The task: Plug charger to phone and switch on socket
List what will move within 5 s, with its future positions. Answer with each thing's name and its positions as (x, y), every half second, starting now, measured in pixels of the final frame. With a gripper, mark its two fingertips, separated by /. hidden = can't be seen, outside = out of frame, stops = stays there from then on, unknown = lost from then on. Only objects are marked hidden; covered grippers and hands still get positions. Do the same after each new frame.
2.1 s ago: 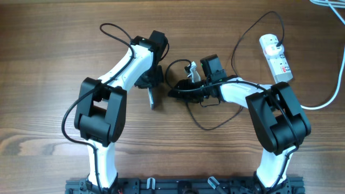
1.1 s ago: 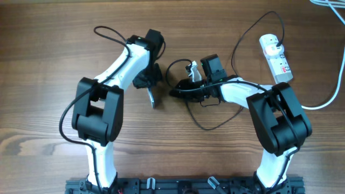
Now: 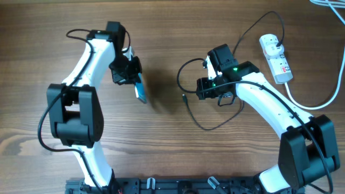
blue-screen smartphone: (138, 85) (149, 89) (148, 91) (148, 92) (149, 76) (148, 65) (148, 65) (148, 66) (148, 66) (148, 65) (149, 62)
robot's left gripper: (138, 83)/(139, 83) (147, 86)/(148, 86) (142, 91)/(149, 90) (145, 91)/(146, 91) (155, 70)/(156, 70) (151, 65)/(151, 64) stops
robot's right gripper: (197, 92)/(213, 91) (196, 92)/(213, 90) (196, 92)/(213, 90) (194, 92)/(215, 90) (191, 94)/(203, 93) (187, 113)/(195, 110) (206, 110)/(214, 108) (203, 102)/(214, 101) (204, 95)/(210, 94) (206, 94)/(207, 94) (206, 94)/(207, 94)

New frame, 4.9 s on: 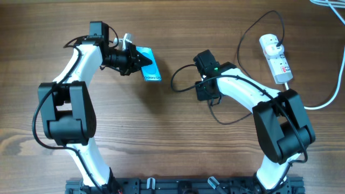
blue-screen smartphone: (148, 64) (150, 57) (150, 40) (158, 41) (161, 41) (161, 41) (161, 41) (161, 41) (160, 42) stops
black charger cable plug: hidden (196, 94) (174, 88) (169, 81) (168, 75) (167, 74) (167, 73) (167, 72) (166, 72) stops
robot's left gripper: (151, 63)/(151, 63) (153, 56)/(154, 56) (153, 38)/(153, 38) (162, 40)/(163, 39) (165, 40)/(165, 39) (165, 40)/(165, 39) (165, 40)/(165, 39) (165, 39)/(165, 39) (164, 40)/(164, 40) stops
robot's right gripper: (206, 94)/(207, 94) (194, 94)/(195, 94) (175, 94)/(175, 94) (168, 88)/(169, 88) (168, 81)/(169, 81) (167, 80)/(167, 80) (167, 79)/(167, 78) (167, 78)/(168, 77) (167, 76)/(167, 76) (165, 76)/(166, 76) (164, 76)/(165, 76)

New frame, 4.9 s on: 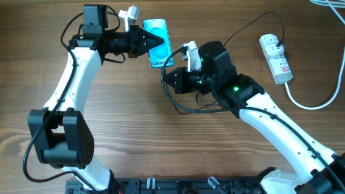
blue-screen smartphone: (158, 44) (161, 46) (165, 49) (164, 49) (164, 53) (165, 63) (167, 81) (169, 89) (169, 90) (170, 90) (173, 90)
black charger cable plug: (164, 73) (166, 75) (168, 78) (168, 77) (168, 80) (170, 89) (170, 105) (172, 112) (171, 112) (172, 112) (179, 112)
robot's left gripper: (163, 42)/(163, 42) (165, 45)/(165, 44) (169, 48)/(169, 48) (168, 48)/(168, 48) (168, 48)/(168, 48) (168, 62)/(169, 62) (172, 83)/(172, 83) (170, 89)/(171, 89) (167, 91)/(172, 90) (166, 92)/(173, 91) (164, 93)/(174, 91)
robot's right gripper: (165, 76)/(165, 76) (157, 73)/(170, 71) (166, 84)/(173, 83) (167, 83)/(167, 83) (166, 82)/(166, 82) (172, 79)/(194, 79) (196, 76)/(222, 76) (196, 83)/(221, 83) (196, 84)/(221, 84) (189, 87)/(213, 87) (187, 88)/(210, 88)

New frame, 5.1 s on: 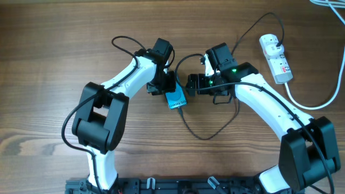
robot's left gripper: (164, 93)/(173, 91) (150, 88)/(151, 87) (121, 91)/(141, 79) stops
robot's right gripper: (187, 88)/(210, 88) (197, 76)/(222, 77) (275, 56)/(300, 68) (302, 46)/(326, 60) (288, 59)/(310, 71) (284, 55)/(306, 66) (283, 57)/(305, 68) (282, 59)/(303, 70) (288, 57)/(309, 69) (285, 54)/(305, 66) (284, 54)/(304, 66)

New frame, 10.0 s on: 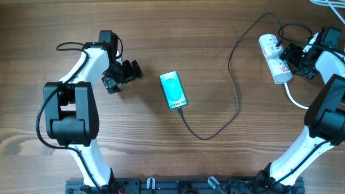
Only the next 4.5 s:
robot's left gripper: (121, 90)/(141, 78) (121, 90)/(141, 78) (121, 90)/(141, 78) (121, 90)/(141, 78) (121, 90)/(141, 78) (97, 62)/(122, 49) (109, 67)/(131, 56) (126, 85)/(147, 85) (127, 109)/(147, 111) (122, 117)/(144, 119)
robot's right gripper: (281, 56)/(300, 69) (273, 62)/(294, 75) (253, 62)/(276, 70) (257, 41)/(280, 48) stops

